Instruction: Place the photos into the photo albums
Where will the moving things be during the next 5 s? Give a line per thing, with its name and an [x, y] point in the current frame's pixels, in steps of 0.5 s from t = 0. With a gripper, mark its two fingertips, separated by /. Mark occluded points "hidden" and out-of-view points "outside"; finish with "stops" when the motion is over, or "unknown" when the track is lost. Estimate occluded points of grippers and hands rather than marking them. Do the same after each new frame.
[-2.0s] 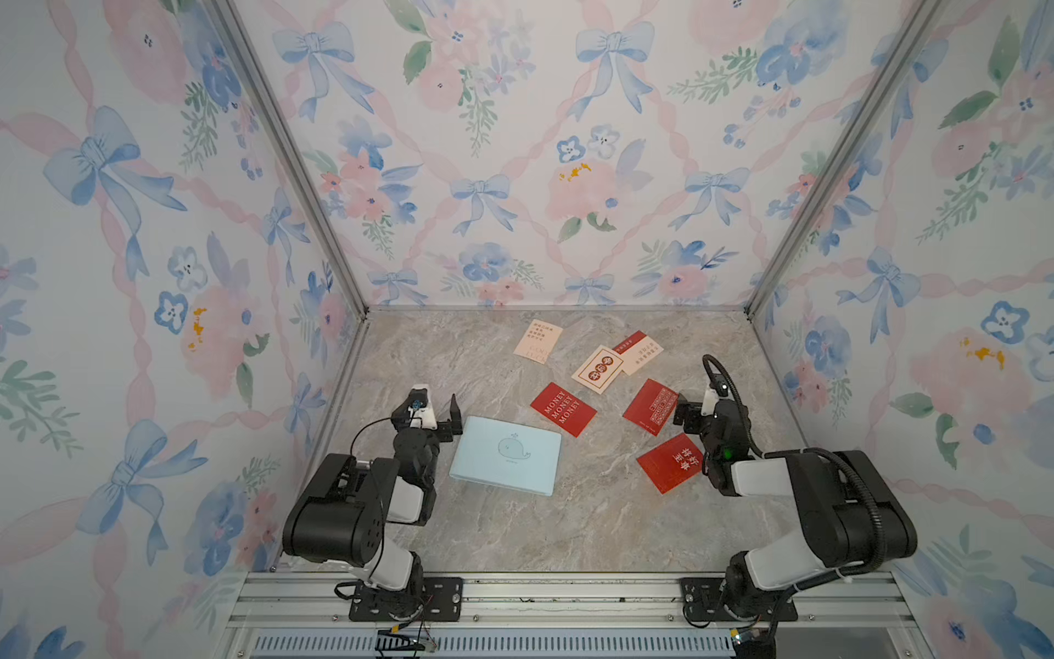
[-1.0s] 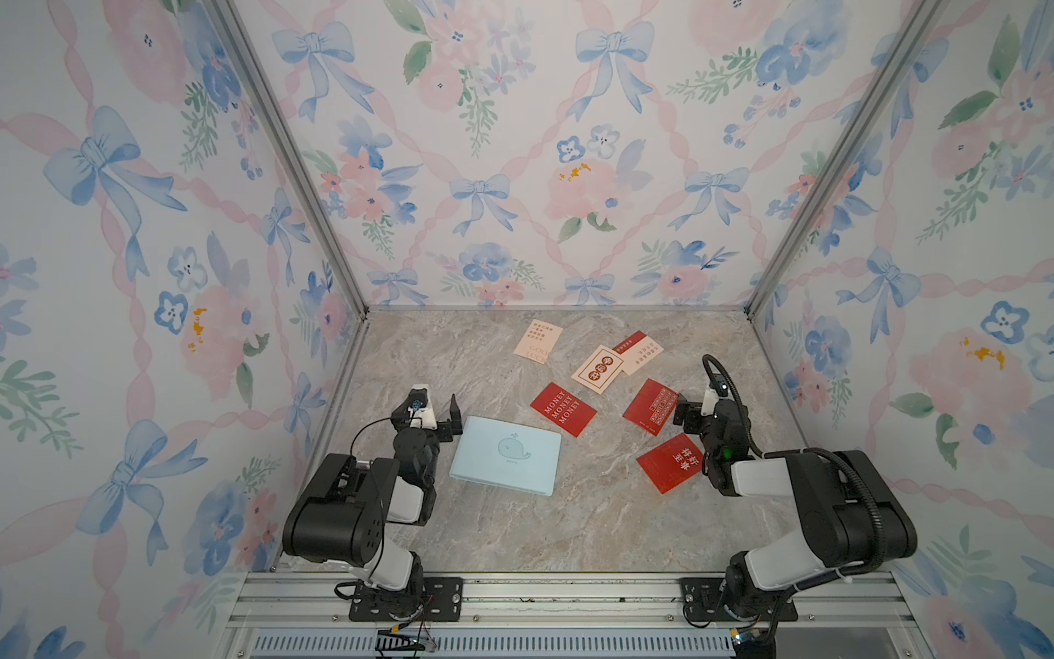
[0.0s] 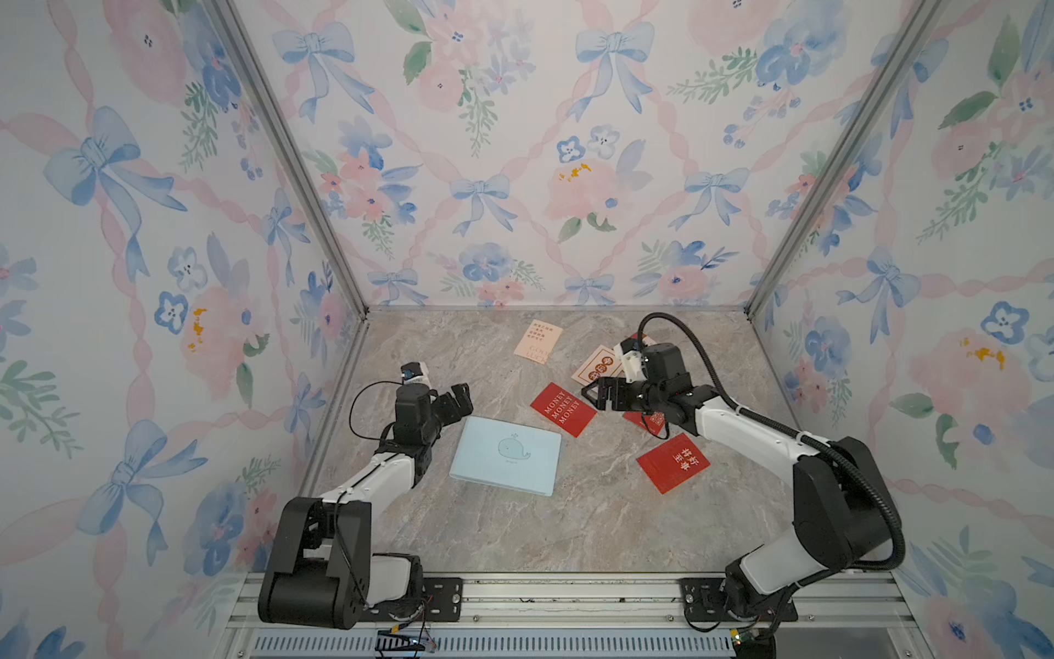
light blue photo album: [507, 455] [507, 455] [519, 457] [534, 459] [535, 458] [536, 456] [535, 453] [526, 446] [510, 445] [494, 452] [516, 455]
robot's left gripper: [434, 399]/[467, 387] [452, 429]/[485, 417] [469, 446]/[501, 435] [487, 454]/[519, 445] [490, 457]/[522, 448] [491, 458]/[524, 448] [489, 450]/[521, 439] [462, 431]/[492, 415] [363, 383]/[394, 357] [339, 377]/[371, 349] [400, 388]/[432, 367]
robot's right gripper: [583, 393]/[611, 394] [530, 439]/[557, 440] [537, 438]/[565, 440] [559, 441]/[588, 444] [560, 451]/[590, 453] [557, 451]/[588, 453] [550, 416]/[576, 421] [499, 385]/[520, 393] [438, 391]/[459, 399] [419, 424]/[447, 426] [440, 417]/[471, 414]

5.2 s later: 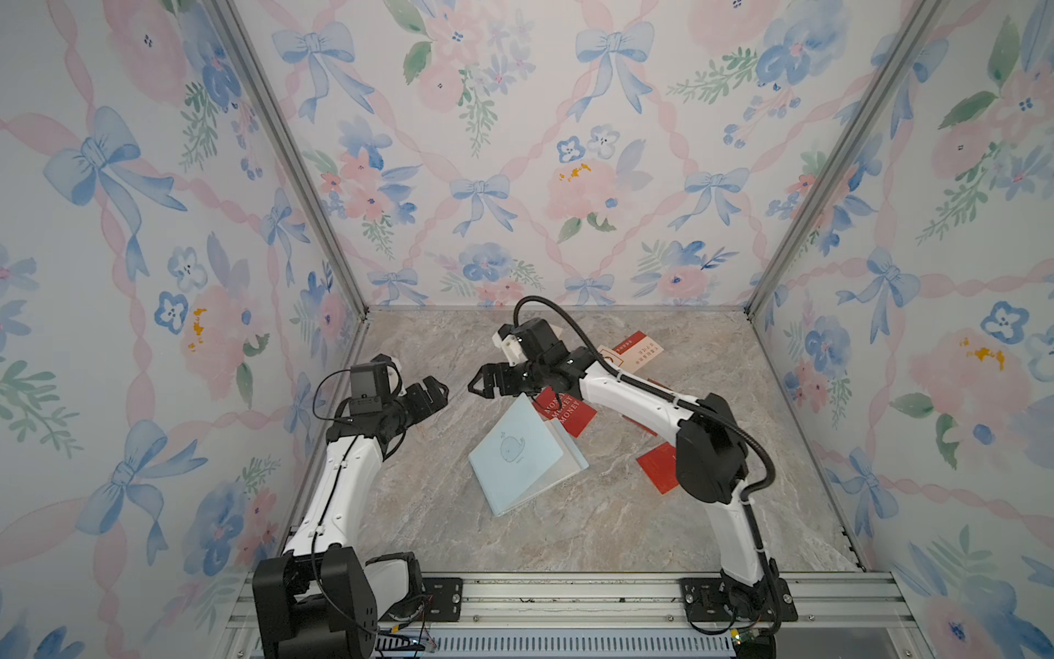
light blue photo album: [525, 456] [530, 468] [523, 456] [516, 445] [512, 439] [511, 439] [511, 435] [513, 428] [514, 416] [509, 409] [501, 408]
robot's left gripper: [415, 410]/[447, 390] [458, 472]/[490, 453] [480, 458]/[513, 441] [471, 426]/[502, 407] [450, 387]/[481, 367] [454, 439]/[490, 427] [461, 445]/[498, 435] [466, 443]/[502, 434] [469, 444]/[504, 434] [449, 421]/[483, 406] [431, 401]/[454, 391]
robot's right gripper: [470, 388]/[500, 387] [519, 437]/[549, 438] [554, 446]/[585, 446] [520, 441]/[548, 445] [530, 420]/[558, 425] [543, 450]/[572, 453] [530, 447]/[558, 451] [524, 427]/[549, 437] [515, 403]/[537, 416] [495, 388]/[512, 401] [455, 377]/[470, 386]

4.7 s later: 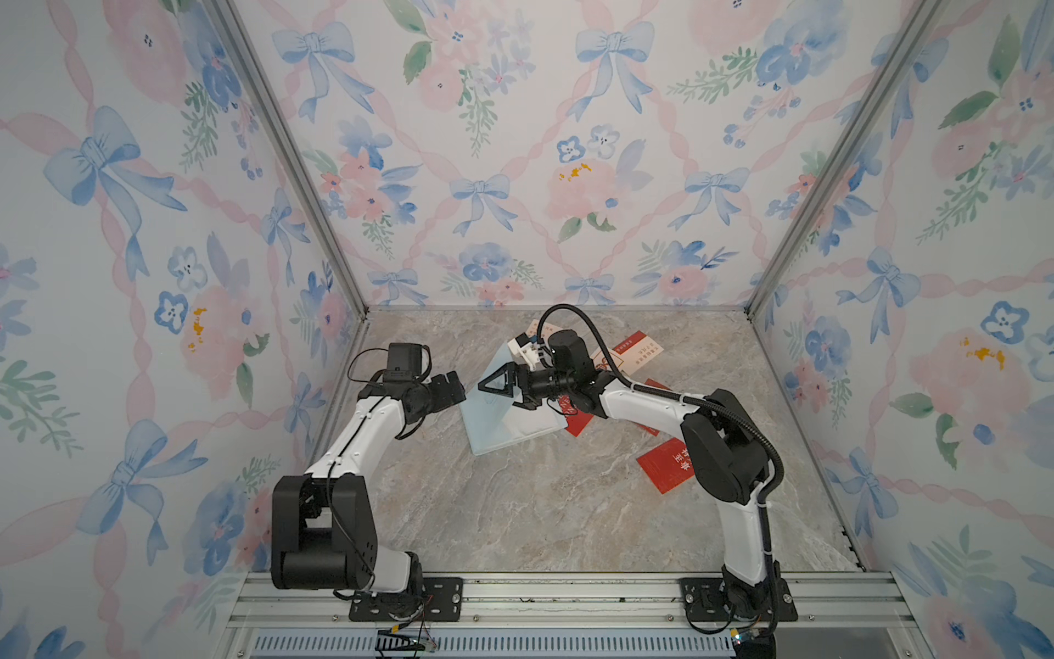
light blue photo album: [506, 409] [497, 407] [492, 414] [483, 420] [477, 420] [480, 415] [482, 409] stops
robot's left gripper: [429, 405]/[463, 389] [427, 410]/[449, 401] [398, 374]/[418, 360] [415, 384]/[424, 378] [400, 394]/[401, 394] [394, 421]/[395, 420] [393, 401]/[393, 401] [406, 406]/[407, 406] stops
robot's right gripper: [479, 387]/[495, 398] [449, 380]/[464, 390] [421, 398]/[437, 407] [416, 405]/[436, 410] [432, 402]/[453, 406] [491, 382]/[509, 393] [502, 375]/[521, 385] [464, 378]/[481, 385] [524, 365]/[540, 379] [450, 403]/[471, 410] [472, 386]/[492, 394]

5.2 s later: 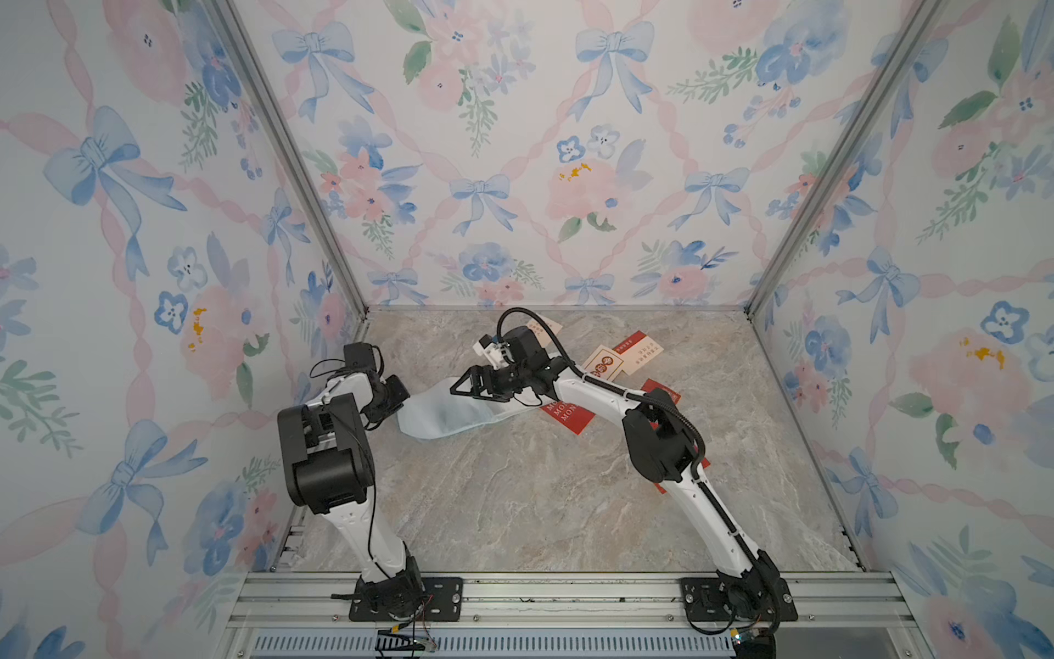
cream card with three red circles: [599, 369] [599, 369] [599, 369] [599, 369] [599, 369] [599, 369] [599, 369] [600, 368] [602, 365] [596, 360] [574, 361]
robot's left gripper: [400, 404]/[400, 404] [377, 389]/[386, 383] [425, 380]/[431, 376] [418, 397]/[424, 393] [425, 375]/[432, 371] [481, 337]/[488, 335] [580, 330]/[588, 329] [588, 355]/[595, 354] [584, 362]/[591, 361] [584, 346]/[594, 344] [539, 344]/[559, 341]
robot's right gripper: [450, 392]/[472, 397] [440, 414]/[463, 416] [437, 410]/[459, 416] [540, 344]/[561, 354] [573, 359]/[596, 370] [587, 364]/[612, 378] [593, 365]/[614, 387] [589, 355]/[606, 379] [595, 361]/[598, 368] [601, 366]/[602, 366] [575, 374]/[575, 374]

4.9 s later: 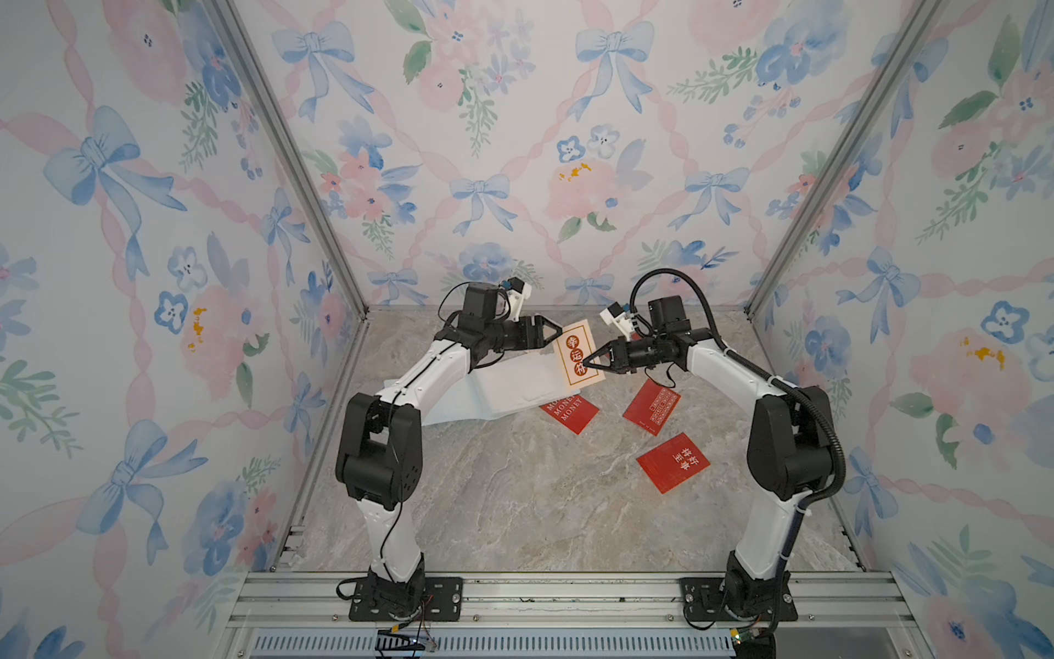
cream card with three red circles: [578, 354] [558, 389] [567, 392] [561, 382] [550, 368] [541, 342] [535, 341] [529, 340] [518, 348] [500, 378] [502, 381]
robot's left gripper: [543, 334]/[562, 331] [545, 352]/[560, 352] [548, 362]/[557, 363] [547, 366]/[551, 367] [526, 359]/[526, 359] [523, 330]/[524, 330] [514, 324]/[515, 324] [516, 325]/[516, 325] [457, 373]/[461, 363] [428, 395]/[434, 388] [422, 412]/[428, 405]
robot's right gripper: [583, 364]/[584, 364] [572, 388]/[572, 388] [573, 382]/[573, 382] [570, 377]/[570, 377] [584, 350]/[585, 359] [568, 338]/[566, 349] [572, 322]/[568, 331] [553, 332]/[553, 332] [531, 338]/[531, 338] [508, 377]/[509, 377] [515, 368]/[515, 368]

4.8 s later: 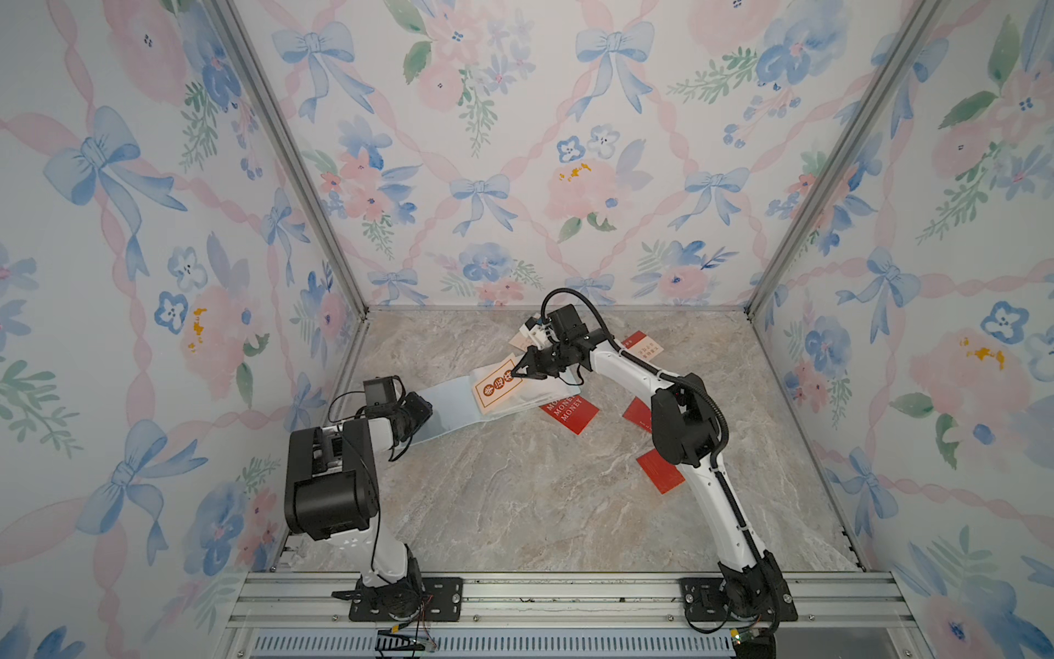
cream card with three red circles: [502, 381] [502, 381] [498, 385] [489, 386] [483, 393] [482, 393] [478, 394] [466, 397] [461, 399] [448, 408] [443, 410]
robot's left gripper: [424, 413]/[431, 405] [421, 412]/[427, 405] [421, 412]/[427, 405] [420, 413]/[427, 407] [420, 413]/[426, 406] [418, 412]/[424, 405] [418, 412]/[424, 405] [403, 413]/[411, 404] [384, 425]/[387, 422] [394, 425]/[394, 425] [385, 435]/[385, 435]
robot's right gripper: [513, 373]/[513, 373] [511, 372]/[511, 372] [507, 379]/[508, 379] [500, 377]/[500, 377] [488, 386]/[488, 386] [496, 381]/[497, 381] [489, 385]/[489, 385] [478, 390]/[478, 390] [473, 390]/[473, 390] [457, 407]/[458, 407] [459, 408]/[466, 408]

